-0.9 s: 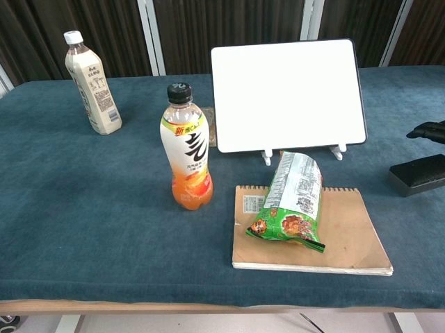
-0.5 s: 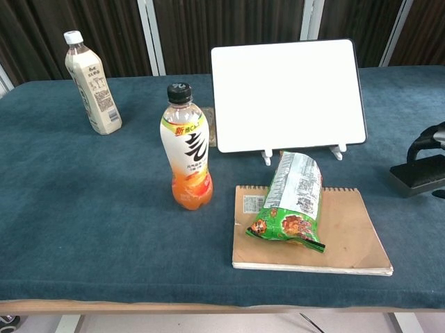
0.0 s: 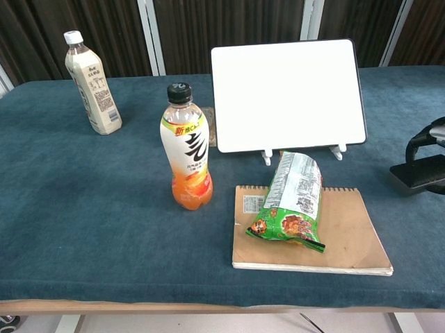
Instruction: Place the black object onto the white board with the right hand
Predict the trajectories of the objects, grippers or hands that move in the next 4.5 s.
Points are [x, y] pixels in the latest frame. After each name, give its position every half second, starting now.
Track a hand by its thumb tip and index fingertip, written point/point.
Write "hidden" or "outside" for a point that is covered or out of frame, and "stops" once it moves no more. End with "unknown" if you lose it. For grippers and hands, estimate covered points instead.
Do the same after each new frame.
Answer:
black board eraser: [425, 173] [414, 154] [367, 97] [327, 75] [326, 79] [334, 85] [336, 88] [340, 87] stops
five-fingered robot hand: [426, 188]/[410, 164] [414, 169]/[401, 143] [370, 112]/[357, 85] [332, 90]/[315, 64] [331, 93]/[314, 68] [337, 100]/[320, 75] [338, 103]/[322, 78] [342, 101]/[307, 55] [345, 106]/[308, 56] [384, 127]/[356, 60]

